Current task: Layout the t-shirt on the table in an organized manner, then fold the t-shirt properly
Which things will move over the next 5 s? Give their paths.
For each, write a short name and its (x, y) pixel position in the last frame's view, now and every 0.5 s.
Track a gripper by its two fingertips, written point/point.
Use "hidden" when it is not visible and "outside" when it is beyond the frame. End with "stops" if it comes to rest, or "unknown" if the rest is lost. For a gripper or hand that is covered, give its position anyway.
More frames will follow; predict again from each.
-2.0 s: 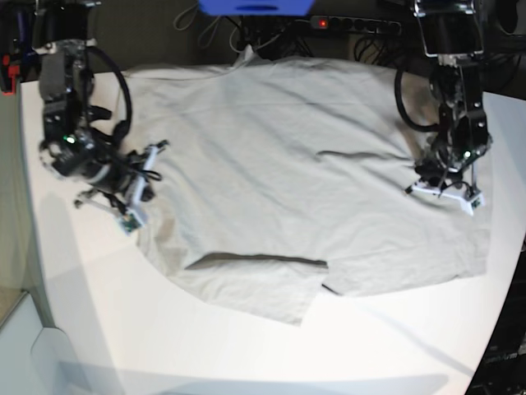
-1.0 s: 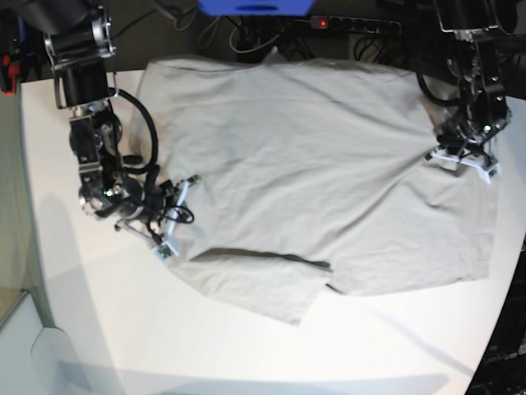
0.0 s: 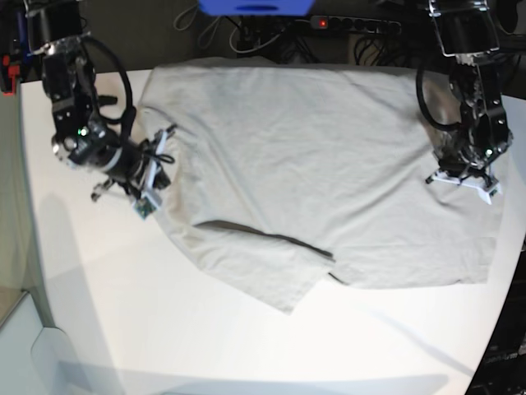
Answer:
light grey t-shirt: (321, 170) (321, 170) (321, 170) (314, 174) (312, 175) (311, 176) (306, 177) (293, 178) (281, 179) stops
robot's left gripper: (448, 163)/(443, 167) (460, 156)/(454, 160) (462, 153)/(456, 157) (460, 153)/(455, 157) (449, 169)/(443, 174) (466, 188)/(461, 193) (485, 168)/(480, 173) (483, 165)/(478, 170) (482, 159)/(477, 164) (483, 125)/(478, 129) (469, 110)/(463, 113)
robot's right gripper: (171, 179)/(170, 180) (187, 269)/(186, 269) (218, 251)/(217, 251) (173, 265)/(172, 265) (164, 271)/(163, 271) (159, 273)/(158, 274) (187, 223)/(186, 224) (135, 250)/(134, 250) (124, 259)/(123, 259) (150, 258)/(149, 259) (159, 236)/(158, 236)

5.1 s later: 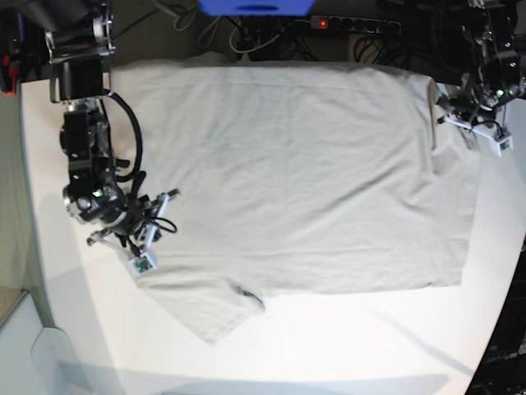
light grey t-shirt: (281, 179) (281, 179) (281, 179) (281, 180) (282, 182) (283, 183) (285, 184) (286, 184) (286, 186) (287, 189) (288, 190)
robot's left gripper: (466, 115)/(460, 118) (487, 115)/(480, 117) (514, 129)/(507, 132) (449, 162)/(443, 166) (453, 168)/(447, 172) (456, 170)/(450, 173) (463, 175)/(457, 178) (464, 210)/(458, 214) (435, 229)/(428, 232) (439, 247)/(433, 249) (435, 256)/(429, 258)
robot's right gripper: (160, 235)/(159, 235) (154, 237)/(153, 237) (154, 237)/(153, 237) (159, 217)/(158, 217) (156, 228)/(155, 228) (155, 255)/(154, 255) (160, 273)/(159, 273) (160, 248)/(159, 248) (145, 230)/(144, 230) (141, 237)/(140, 238) (160, 217)/(159, 217)

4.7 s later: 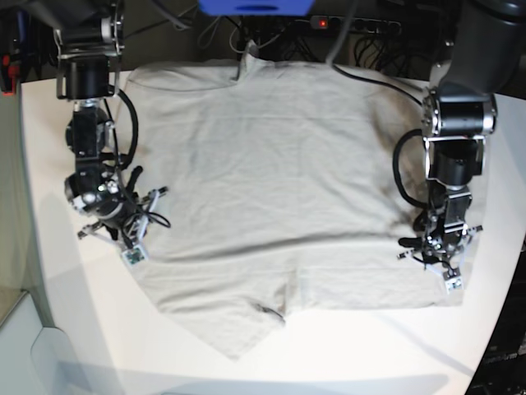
light grey t-shirt: (288, 190) (288, 190) (292, 195) (297, 200) stops
robot's left gripper: (437, 252)/(430, 254) (452, 251)/(446, 254) (444, 207)/(438, 209) (456, 218)/(449, 221) (442, 227)/(436, 230) (479, 195)/(472, 199) (522, 121)/(498, 130) (517, 121)/(497, 133) (503, 133)/(488, 149) (494, 138)/(482, 155) (482, 150)/(481, 150)
robot's right gripper: (145, 234)/(144, 234) (162, 208)/(161, 208) (163, 203)/(163, 204) (171, 222)/(170, 223) (163, 240)/(162, 241) (181, 190)/(180, 190) (181, 182)/(181, 183) (182, 182)/(181, 183) (182, 177)/(181, 178) (183, 170)/(183, 171) (183, 170)/(182, 171)

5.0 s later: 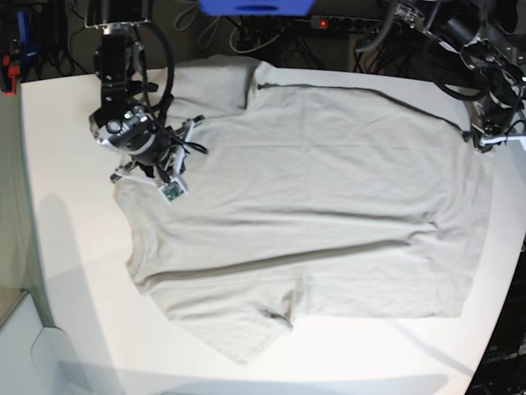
robot's left gripper: (482, 150)/(481, 150) (488, 160)/(488, 160) (483, 153)/(482, 153) (462, 185)/(462, 185) (445, 199)/(444, 200) (435, 216)/(434, 217) (449, 207)/(417, 231) (476, 212)/(459, 225) (474, 205)/(458, 217) (466, 202)/(450, 214) (458, 197)/(443, 208)

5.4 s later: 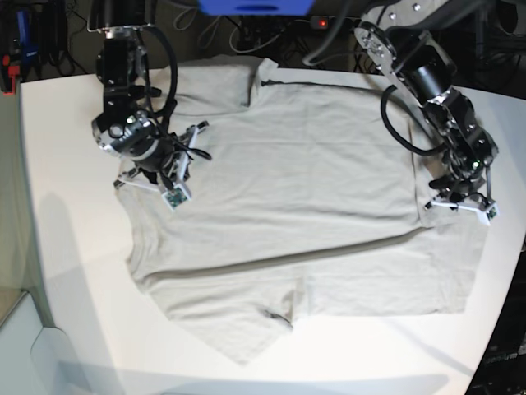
light grey t-shirt: (297, 200) (298, 200) (299, 198) (303, 194) (307, 190) (307, 190) (307, 190) (306, 190) (303, 191) (289, 193) (281, 194)
robot's left gripper: (454, 199)/(447, 205) (473, 206)/(472, 207) (497, 153)/(496, 154) (504, 113)/(503, 114) (511, 104)/(511, 105) (515, 82)/(502, 103) (521, 121)/(510, 142) (497, 115)/(487, 135) (485, 146)/(472, 164) (485, 162)/(472, 179) (492, 132)/(478, 149)
robot's right gripper: (187, 177)/(186, 178) (187, 177)/(186, 177) (187, 177)/(186, 177) (188, 176)/(187, 177) (192, 174)/(191, 175) (192, 178)/(191, 178) (196, 235)/(195, 236) (202, 255)/(201, 256) (175, 261)/(174, 262) (139, 262)/(138, 262) (129, 263)/(128, 263)

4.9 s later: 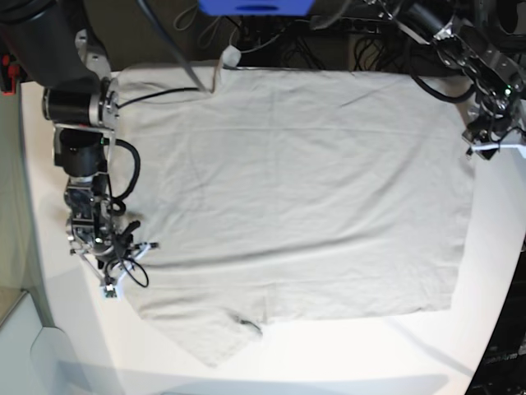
robot's left gripper: (496, 139)/(482, 156) (476, 126)/(462, 143) (478, 150)/(464, 167) (489, 166)/(474, 183) (495, 158)/(479, 175) (487, 154)/(471, 171) (492, 156)/(476, 173) (486, 208)/(468, 224) (439, 262)/(439, 262) (437, 254)/(437, 254) (439, 261)/(439, 261)
robot's right gripper: (129, 263)/(128, 263) (128, 269)/(127, 269) (120, 266)/(119, 266) (120, 256)/(119, 256) (126, 236)/(125, 236) (144, 253)/(143, 253) (119, 261)/(118, 261) (105, 275)/(104, 276) (102, 261)/(101, 261) (84, 238)/(83, 238) (80, 212)/(79, 213)

